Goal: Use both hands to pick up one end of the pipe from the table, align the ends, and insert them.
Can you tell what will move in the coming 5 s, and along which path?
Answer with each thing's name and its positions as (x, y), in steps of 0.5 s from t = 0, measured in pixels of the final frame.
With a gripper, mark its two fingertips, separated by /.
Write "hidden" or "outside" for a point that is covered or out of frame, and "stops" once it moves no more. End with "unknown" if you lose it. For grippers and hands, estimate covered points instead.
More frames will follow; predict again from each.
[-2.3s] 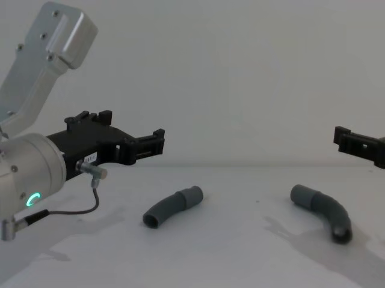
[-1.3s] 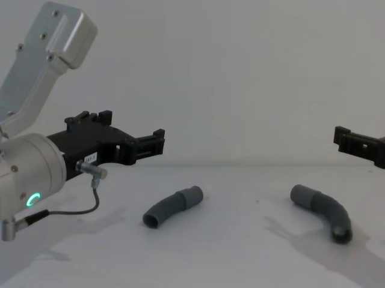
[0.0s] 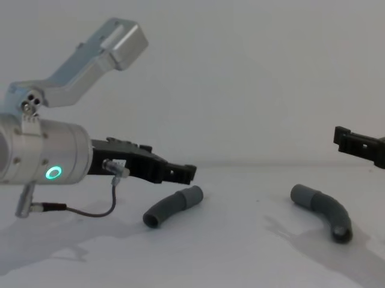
robot's left gripper: (151, 153)/(193, 174) (167, 173)/(206, 193) (170, 184)/(208, 203) (167, 189)/(205, 208) (171, 195)/(207, 213) (173, 198)/(205, 214) (181, 202)/(198, 210) (182, 203)/(194, 209) stops
robot's right gripper: (337, 130)/outside (337, 130)/outside (337, 130)/outside (337, 130)/outside (337, 130)/outside (337, 130)/outside (337, 130)/outside (322, 143)/(372, 131) (307, 164)/(350, 151) (304, 176)/(347, 166) (300, 193)/(342, 182)

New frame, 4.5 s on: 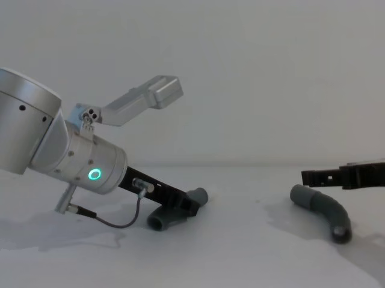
gray hose with white connector: (180, 206) (180, 206) (180, 206) (180, 206) (180, 206) (180, 206) (181, 184) (182, 157) (181, 146) (180, 136) (186, 136)
gray corrugated hose: (327, 208) (327, 208) (327, 208) (327, 208) (326, 208) (325, 209) (318, 183) (311, 149) (315, 145) (319, 140) (322, 150)
robot's left gripper: (182, 203)/(194, 209) (182, 203)/(194, 209) (182, 203)/(194, 209) (182, 203)/(194, 209) (182, 203)/(194, 209) (182, 203)/(194, 209) (180, 187)/(192, 194) (187, 151)/(197, 160) (190, 139)/(197, 150) (192, 131)/(198, 142) (201, 128)/(206, 139)
robot's right gripper: (304, 176)/(347, 166) (300, 193)/(342, 182) (298, 204)/(340, 192) (298, 210)/(339, 198) (306, 209)/(331, 202) (314, 207)/(325, 204) (307, 189)/(317, 186) (299, 145)/(309, 142) (299, 129)/(307, 124) (302, 138)/(307, 131) (310, 154)/(313, 146)

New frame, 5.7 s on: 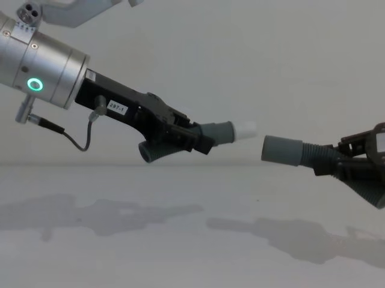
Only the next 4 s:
gray hose with white connector: (194, 137) (197, 143) (198, 147) (197, 150) (198, 153) (201, 156) (206, 160) (206, 164) (205, 165)
gray corrugated hose: (327, 164) (328, 165) (329, 169) (328, 171) (324, 167) (321, 166) (318, 166) (315, 166) (314, 166)
robot's left gripper: (206, 136)/(211, 146) (209, 142)/(214, 152) (210, 145)/(215, 155) (209, 149)/(214, 159) (209, 153)/(214, 162) (213, 155)/(218, 165) (220, 158)/(225, 168) (219, 162)/(223, 172) (217, 163)/(221, 173)
robot's right gripper: (312, 163)/(315, 153) (313, 163)/(315, 154) (314, 169)/(316, 160) (312, 172)/(315, 163) (308, 165)/(310, 156) (303, 163)/(306, 154) (298, 164)/(301, 155) (295, 162)/(298, 154) (295, 162)/(298, 153)

